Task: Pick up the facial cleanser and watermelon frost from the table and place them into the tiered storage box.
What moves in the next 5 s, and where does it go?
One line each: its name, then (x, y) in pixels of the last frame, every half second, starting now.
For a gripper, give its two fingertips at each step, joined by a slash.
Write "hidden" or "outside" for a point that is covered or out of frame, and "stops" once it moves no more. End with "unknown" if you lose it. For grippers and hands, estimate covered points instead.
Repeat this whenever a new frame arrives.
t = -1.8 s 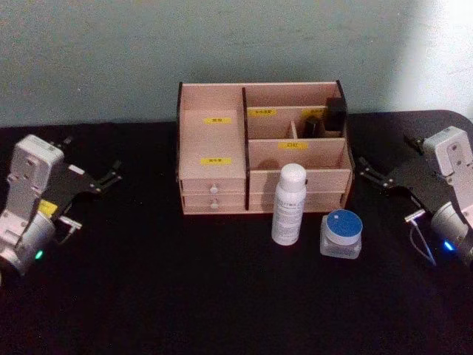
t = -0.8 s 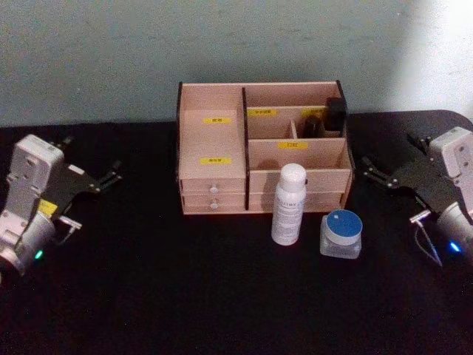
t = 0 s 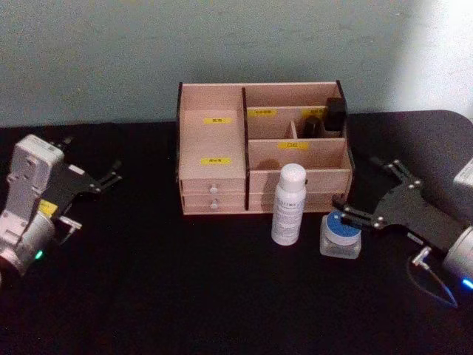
white cylindrical bottle: (289, 205) (289, 205) (289, 205) (289, 205) (289, 205) (289, 205) (289, 205) (289, 205) (288, 204) (287, 184) (288, 137)
robot's right gripper: (337, 196)/(373, 160) (308, 212)/(339, 176) (292, 219)/(320, 186) (282, 218)/(310, 186) (275, 212)/(303, 182) (273, 211)/(301, 181) (276, 208)/(298, 183) (279, 204)/(295, 186) (278, 204)/(295, 186) (277, 189)/(293, 169) (278, 132)/(297, 113)

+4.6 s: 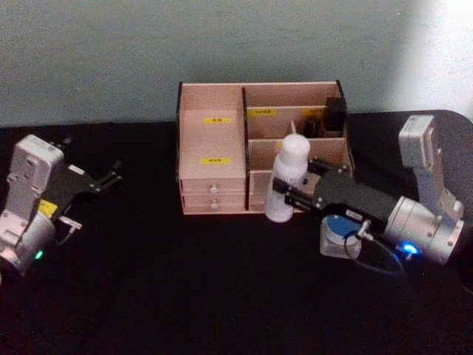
white cylindrical bottle: (287, 179) (289, 127) (286, 104) (283, 92) (278, 98) (273, 103) (271, 108) (272, 112) stops
robot's right gripper: (277, 181)/(293, 161) (278, 122)/(298, 104) (280, 95)/(300, 79) (270, 89)/(291, 74) (261, 91)/(282, 77) (260, 102)/(280, 88) (260, 110)/(279, 97) (261, 113)/(280, 100) (261, 113)/(280, 100) (255, 118)/(287, 97) (256, 115)/(288, 94)

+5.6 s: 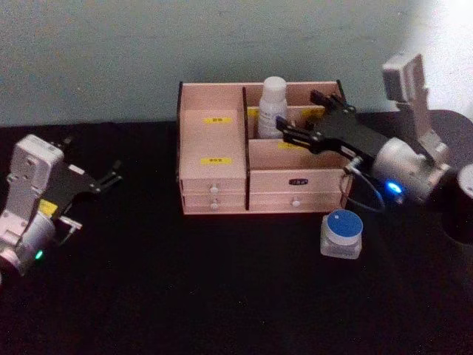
robot's right gripper: (280, 119)/(314, 93) (319, 158)/(352, 129) (333, 220)/(363, 192) (331, 229)/(362, 203) (329, 228)/(361, 202) (330, 233)/(361, 208) (328, 236)/(359, 211) (328, 237)/(358, 212) (328, 236)/(358, 211) (328, 236)/(359, 211) (331, 232)/(354, 214)

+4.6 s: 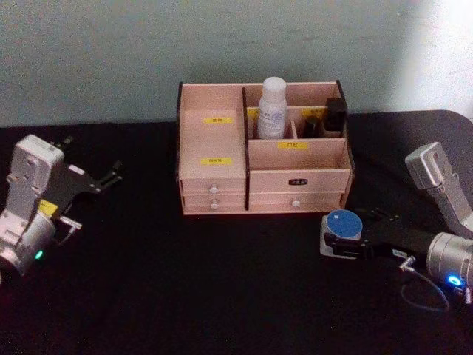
clear jar with blue lid: (341, 234) (341, 234) (340, 233) (334, 229) (303, 208) (271, 187) (245, 169) (225, 152) (217, 143) (217, 138) (215, 137)
robot's right gripper: (328, 236)/(359, 211) (331, 232)/(354, 214) (331, 232)/(354, 214) (329, 229)/(350, 211) (303, 209)/(323, 188) (263, 185)/(281, 161) (234, 168)/(253, 145) (217, 150)/(235, 128) (208, 141)/(227, 121) (207, 135)/(226, 116) (205, 134)/(224, 116)

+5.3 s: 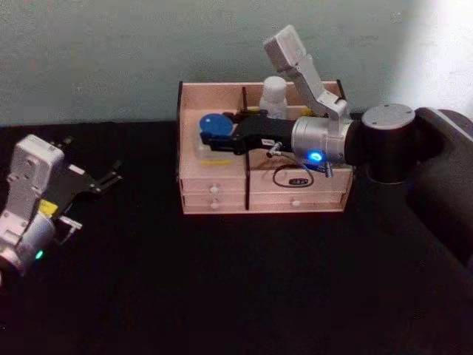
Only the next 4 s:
robot's right gripper: (205, 134)/(224, 116) (202, 138)/(229, 113) (203, 133)/(231, 108) (241, 142)/(267, 114) (329, 160)/(361, 135) (400, 147)/(448, 132) (391, 160)/(438, 146) stops

